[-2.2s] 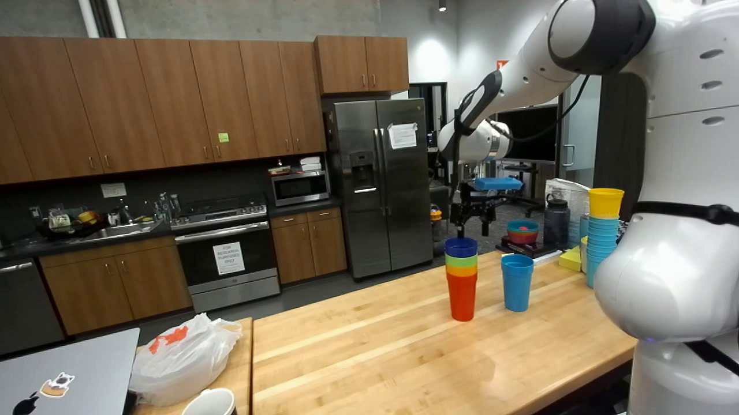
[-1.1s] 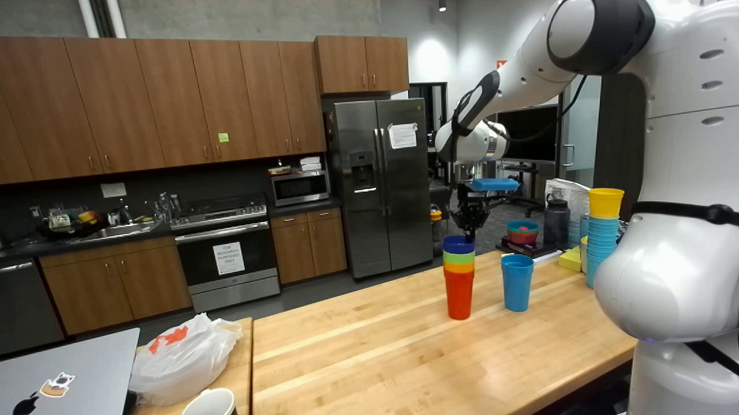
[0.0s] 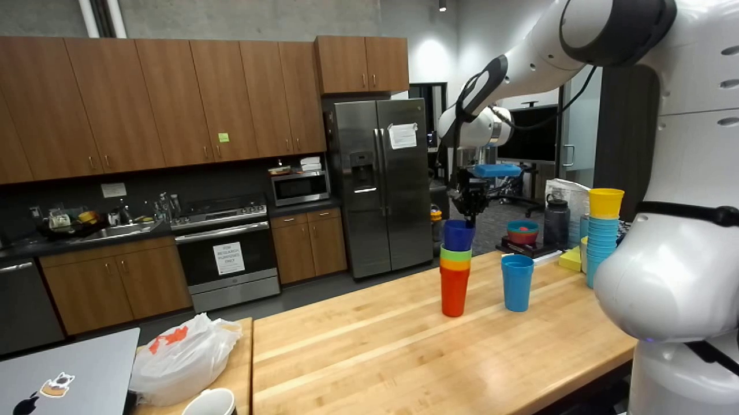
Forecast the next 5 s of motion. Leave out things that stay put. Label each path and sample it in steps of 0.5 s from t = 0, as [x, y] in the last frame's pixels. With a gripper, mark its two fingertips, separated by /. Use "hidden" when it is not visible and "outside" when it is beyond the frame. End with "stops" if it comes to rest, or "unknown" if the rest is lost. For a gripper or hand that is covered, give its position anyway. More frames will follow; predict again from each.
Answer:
dark blue cup: [457, 247] [461, 233] [464, 223] [467, 215] [470, 207] [477, 217] [482, 226] [489, 229] [491, 226] stops
gripper: [471, 229]/[470, 229] [476, 216]/[475, 216] [477, 203]/[476, 203] [475, 189]/[474, 189] [484, 189]/[484, 190] [493, 200]/[492, 200] [497, 209]/[496, 209] [505, 214]/[504, 214] [508, 208]/[507, 208] stops

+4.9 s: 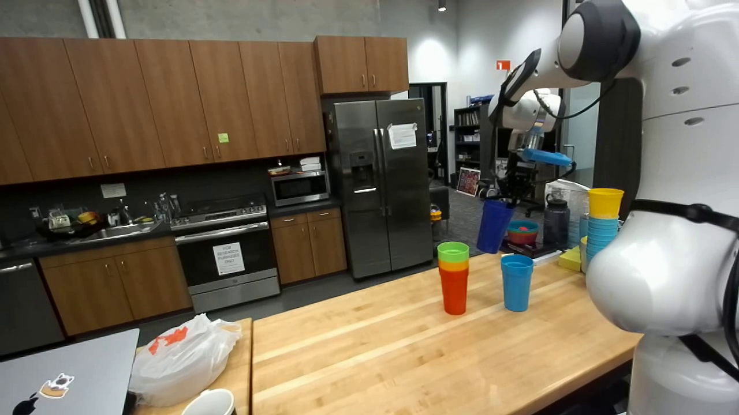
dark blue cup: [494, 226] [494, 227] [495, 229] [502, 231] [506, 234] [507, 238] [506, 240] [501, 244] [497, 247] [494, 252] [493, 255]
gripper: [511, 212]/[510, 211] [511, 213]/[510, 213] [509, 214]/[508, 214] [519, 214]/[518, 214] [520, 217]/[520, 217] [520, 221]/[519, 221] [519, 221]/[518, 222] [513, 224]/[512, 225] [509, 231]/[508, 231] [506, 236]/[505, 236] [510, 236]/[500, 237]

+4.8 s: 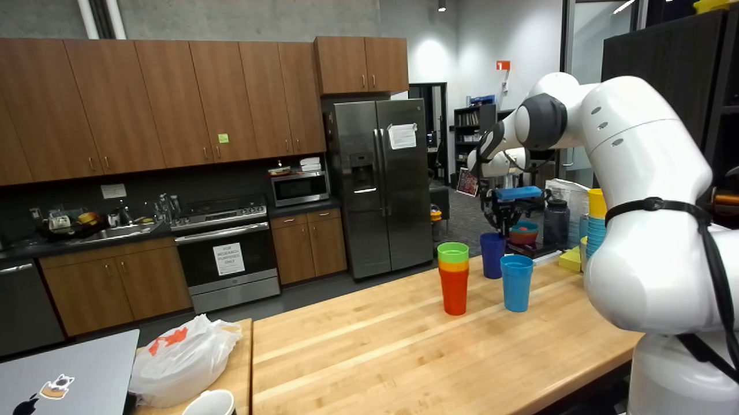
gripper: [507, 237]/[502, 237] [517, 223]/[500, 225] [524, 181]/[500, 184] [503, 173]/[480, 176] [489, 177]/[466, 180] [485, 180]/[463, 183] [485, 180]/[463, 183] [485, 180]/[463, 183] [478, 181]/[456, 185] [474, 188]/[454, 195] [472, 192]/[452, 200]

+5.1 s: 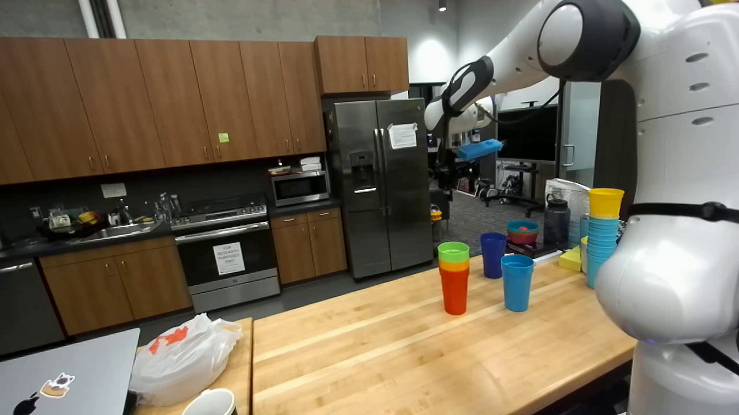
gripper: [472, 193]/[451, 201] [466, 200]/[446, 209] [469, 211]/[448, 220] [471, 217]/[450, 227] [472, 223]/[452, 232] [474, 229]/[453, 239] [472, 232]/[451, 241] [473, 236]/[451, 245] [474, 242]/[452, 251] [474, 245]/[454, 254] [468, 251]/[461, 254]

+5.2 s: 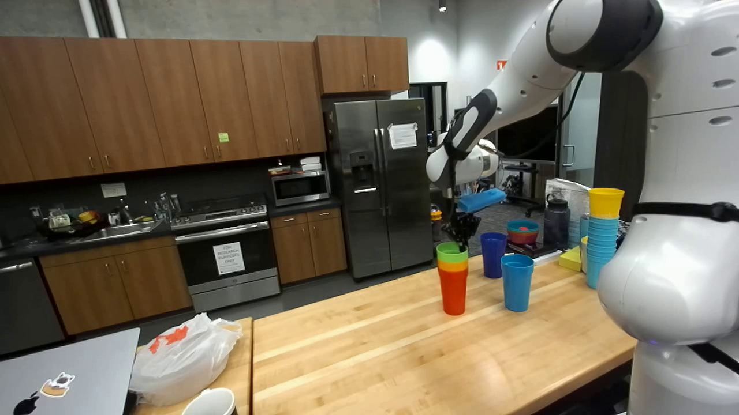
green cup: [453, 269] [456, 256] [460, 238] [465, 218] [459, 200] [441, 190] [426, 196] [410, 203] [407, 209] [417, 214] [420, 221]
gripper: [466, 252]/[464, 252] [468, 238]/[467, 239] [472, 223]/[471, 223] [480, 201]/[479, 201] [473, 181]/[472, 181] [452, 172]/[451, 173] [437, 181]/[436, 181] [419, 186]/[418, 186] [419, 193]/[418, 193] [428, 197]/[427, 197] [430, 204]/[430, 204]

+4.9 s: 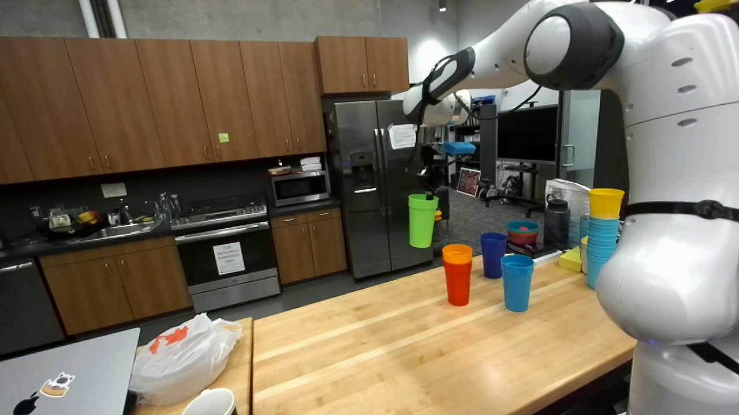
green cup: [421, 220] [417, 223] [413, 230] [410, 238] [408, 246] [405, 254] [406, 258] [408, 262] [409, 266] stops
gripper: [431, 203]/[430, 203] [425, 206]/[425, 206] [420, 211]/[420, 211] [417, 222]/[416, 223] [413, 228]/[413, 228] [411, 236]/[410, 236] [411, 244]/[411, 244] [412, 247]/[412, 248] [413, 247]/[413, 248] [412, 247]/[411, 247] [408, 248]/[406, 249]

